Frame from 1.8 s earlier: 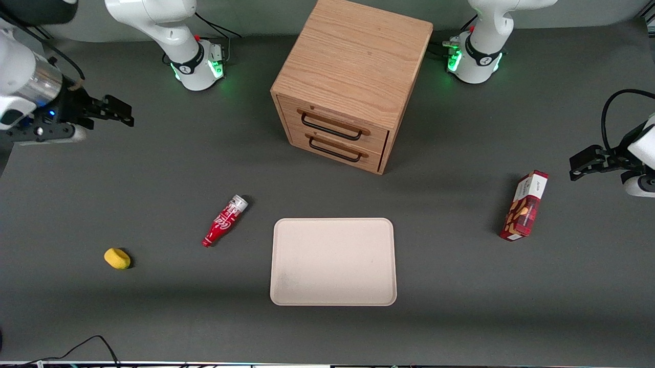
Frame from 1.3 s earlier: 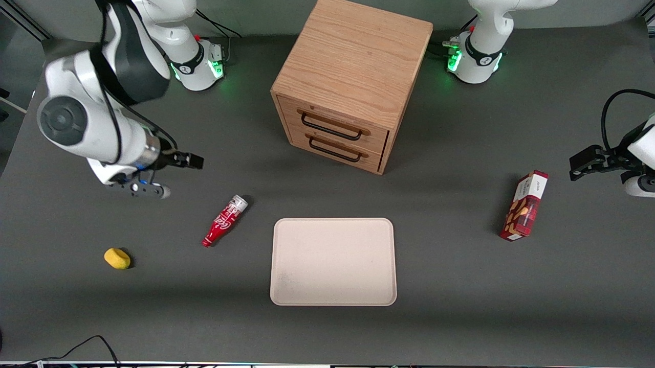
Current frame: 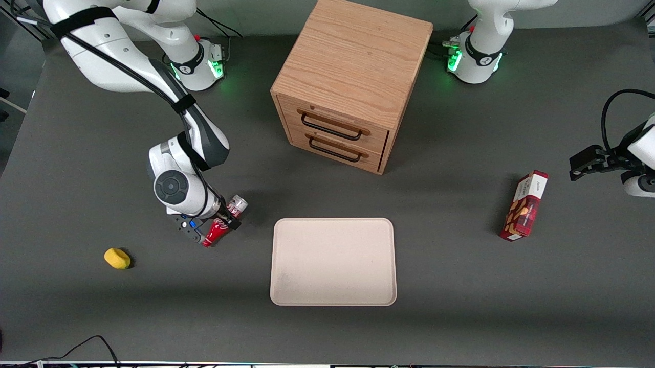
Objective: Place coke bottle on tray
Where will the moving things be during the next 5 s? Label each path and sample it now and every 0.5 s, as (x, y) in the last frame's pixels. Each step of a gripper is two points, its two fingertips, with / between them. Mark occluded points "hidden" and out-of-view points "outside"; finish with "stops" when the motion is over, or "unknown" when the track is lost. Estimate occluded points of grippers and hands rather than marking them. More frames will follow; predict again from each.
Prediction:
red coke bottle: (226, 220) (226, 220) (226, 220) (225, 220) (213, 215) (170, 186) (143, 173) (193, 204) (259, 237) (282, 252) (283, 256)
gripper: (217, 203)/(236, 221) (219, 203)/(239, 220) (222, 205)/(238, 219) (225, 208)/(236, 217) (212, 202)/(225, 211) (168, 167)/(185, 176) (143, 154)/(162, 163) (193, 190)/(211, 198) (262, 220)/(279, 225) (276, 238)/(292, 240) (275, 246)/(291, 245)

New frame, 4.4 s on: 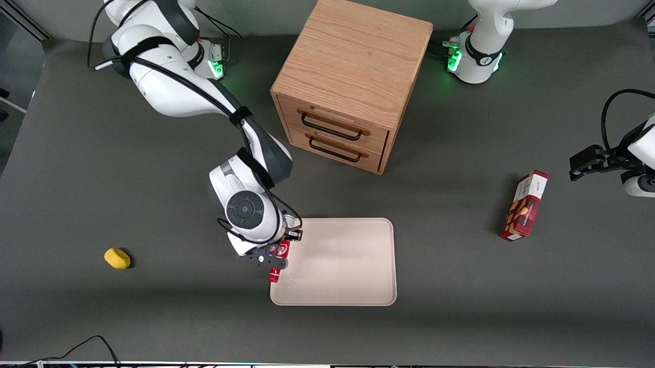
gripper: (275, 234)/(292, 237) (276, 243)/(292, 243) (276, 247)/(292, 247) (274, 249)/(289, 248) (266, 251)/(292, 250) (265, 251)/(293, 250) (265, 251)/(293, 250) (265, 251)/(293, 250) (264, 253)/(292, 252) (248, 238)/(279, 238) (209, 215)/(242, 216)

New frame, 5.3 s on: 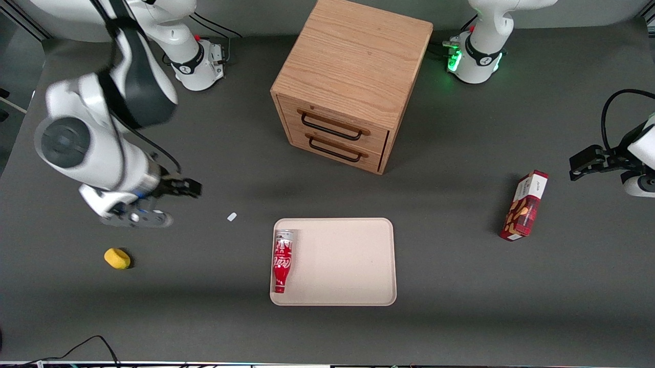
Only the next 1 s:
gripper: (160, 194)/(196, 194) (91, 133)/(131, 130) (85, 130)/(123, 126)

